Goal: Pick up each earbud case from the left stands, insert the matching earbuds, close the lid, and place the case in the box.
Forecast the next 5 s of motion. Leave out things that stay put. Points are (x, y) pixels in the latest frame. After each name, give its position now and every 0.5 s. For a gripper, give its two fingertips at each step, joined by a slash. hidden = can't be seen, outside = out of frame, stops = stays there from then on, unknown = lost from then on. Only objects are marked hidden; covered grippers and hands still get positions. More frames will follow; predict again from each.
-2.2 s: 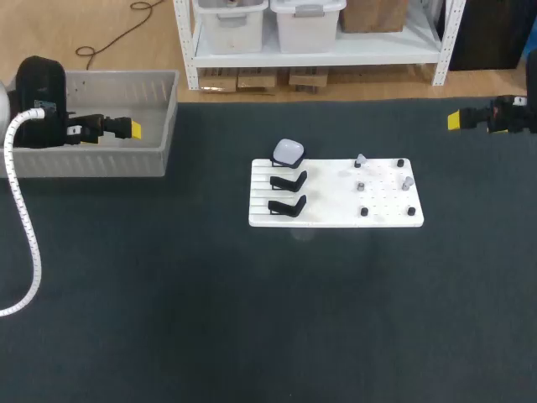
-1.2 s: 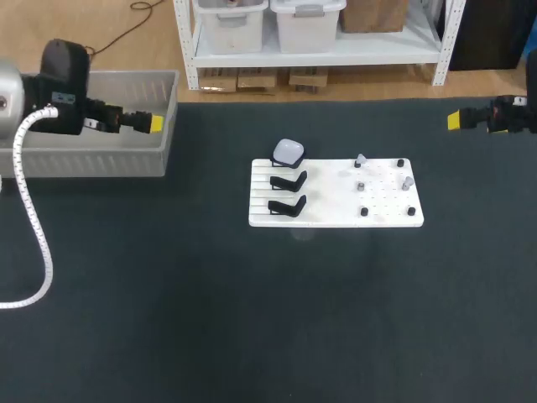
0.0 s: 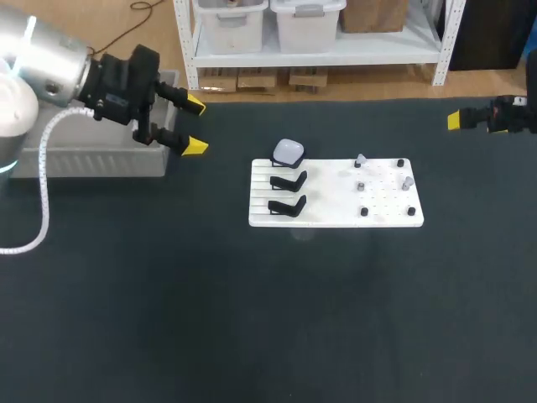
robot's left gripper: (201, 111)/(204, 147) (204, 110)/(202, 144) (224, 115)/(222, 149) (247, 118)/(243, 148) (257, 131)/(253, 158) (266, 138)/(264, 167) (274, 139)/(273, 165) (280, 138)/(278, 162) (283, 139)/(282, 159) stops

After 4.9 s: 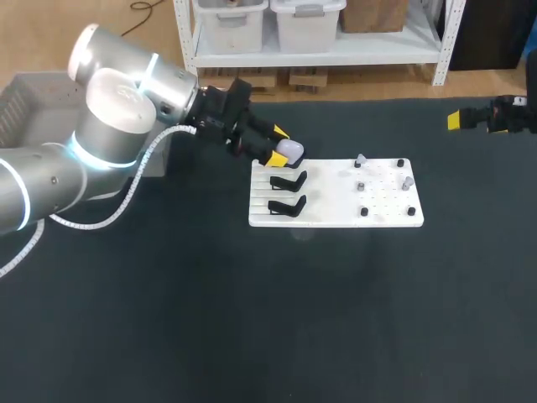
lavender earbud case: (288, 152) (288, 152) (289, 146) (286, 129) (278, 102) (270, 105) (271, 107) (275, 111) (279, 114) (283, 117) (283, 119)
robot's left gripper: (286, 141)/(285, 161) (287, 144)/(286, 159) (288, 147)/(287, 155) (286, 132)/(285, 140) (279, 102)/(277, 110) (272, 103)/(270, 112) (272, 106)/(271, 116) (272, 107)/(271, 116) (284, 115)/(283, 125) stops
robot's right gripper: (451, 125)/(488, 128) (451, 125)/(488, 128) (451, 125)/(488, 128) (451, 125)/(488, 128) (451, 125)/(488, 128) (451, 125)/(488, 128) (451, 125)/(488, 128) (451, 125)/(488, 128) (431, 135)/(468, 134) (387, 142)/(427, 140) (348, 142)/(390, 135)

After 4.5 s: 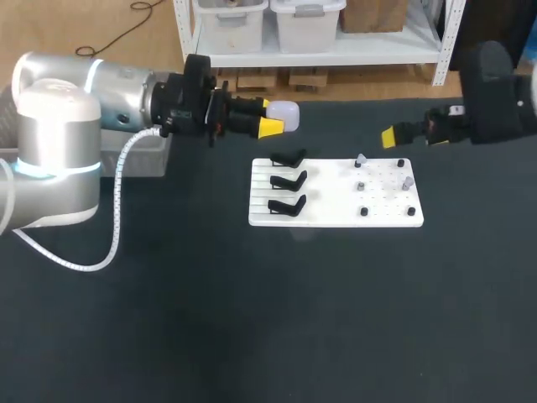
robot's right gripper: (387, 142)/(427, 140) (348, 142)/(390, 135) (311, 135)/(354, 126) (297, 129)/(338, 123) (291, 131)/(330, 125) (288, 127)/(328, 123) (298, 101)/(339, 94) (363, 130)/(408, 119) (406, 187)/(455, 167) (404, 193)/(445, 168) (395, 191)/(437, 169)

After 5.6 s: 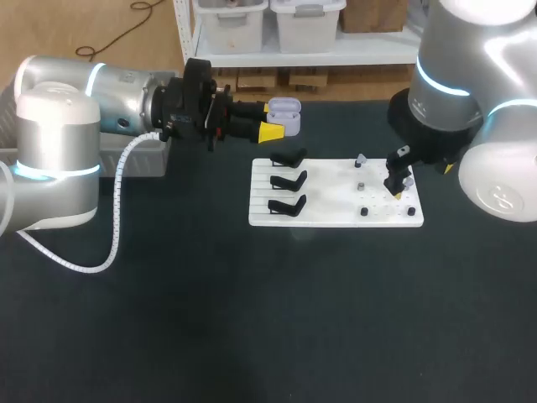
lavender earbud case: (284, 118) (284, 118) (284, 118) (284, 118) (284, 118) (284, 118) (284, 118) (284, 118) (290, 124) (300, 135) (300, 138)
lavender earbud: (409, 181) (409, 181) (409, 181) (409, 181) (410, 181) (413, 180) (419, 162) (417, 151) (410, 141) (399, 131) (392, 133)
robot's left gripper: (285, 119)/(283, 129) (285, 119)/(283, 129) (285, 119)/(283, 129) (285, 119)/(283, 129) (285, 119)/(283, 129) (285, 119)/(283, 129) (285, 119)/(283, 129) (285, 119)/(283, 129) (287, 123)/(285, 132) (303, 138)/(301, 148) (301, 139)/(299, 150)
robot's right gripper: (397, 194)/(439, 171) (402, 191)/(439, 165) (407, 188)/(425, 176) (407, 186)/(424, 176) (408, 187)/(421, 178) (411, 186)/(417, 182) (417, 171)/(425, 167) (410, 153)/(420, 150) (404, 143)/(413, 141) (394, 135)/(405, 135) (389, 136)/(400, 136)

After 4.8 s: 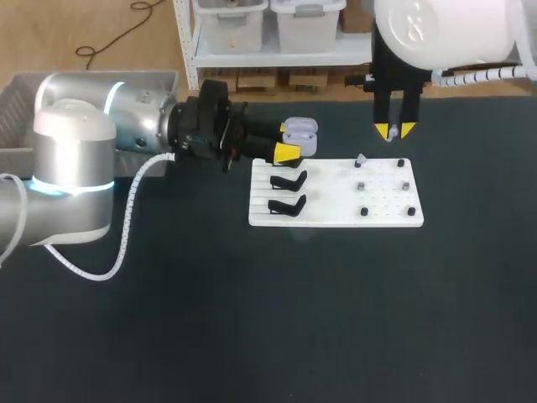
lavender earbud case: (300, 138) (302, 139) (308, 143) (313, 144) (315, 148) stops
lavender earbud: (393, 133) (389, 130) (381, 120) (363, 121) (347, 129) (336, 138) (334, 135) (325, 136) (321, 139) (319, 141) (322, 143)
robot's left gripper: (302, 139)/(300, 149) (301, 139)/(299, 150) (307, 143)/(305, 154) (313, 144)/(312, 154) (316, 149)/(315, 159) stops
robot's right gripper: (390, 136)/(401, 136) (389, 136)/(400, 136) (382, 123)/(393, 124) (359, 123)/(371, 125) (342, 129)/(354, 130) (334, 139)/(345, 140) (332, 136)/(343, 137) (324, 136)/(333, 138) (320, 143)/(329, 146) stops

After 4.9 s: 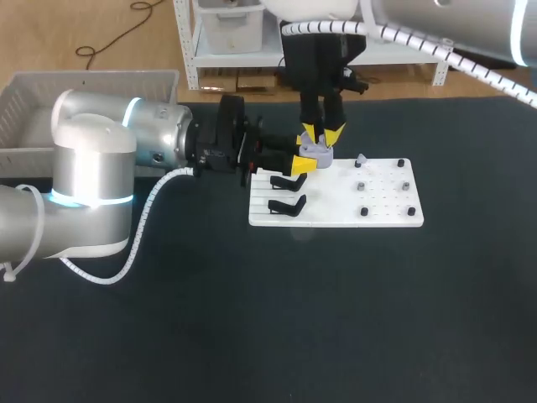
robot's right gripper: (322, 143)/(331, 145) (322, 145)/(331, 148) (313, 144)/(338, 151) (301, 142)/(349, 155) (295, 131)/(346, 145) (311, 111)/(368, 126) (373, 97)/(431, 116) (379, 91)/(430, 118) (386, 84)/(436, 111) (383, 97)/(435, 105) (365, 120)/(414, 128)

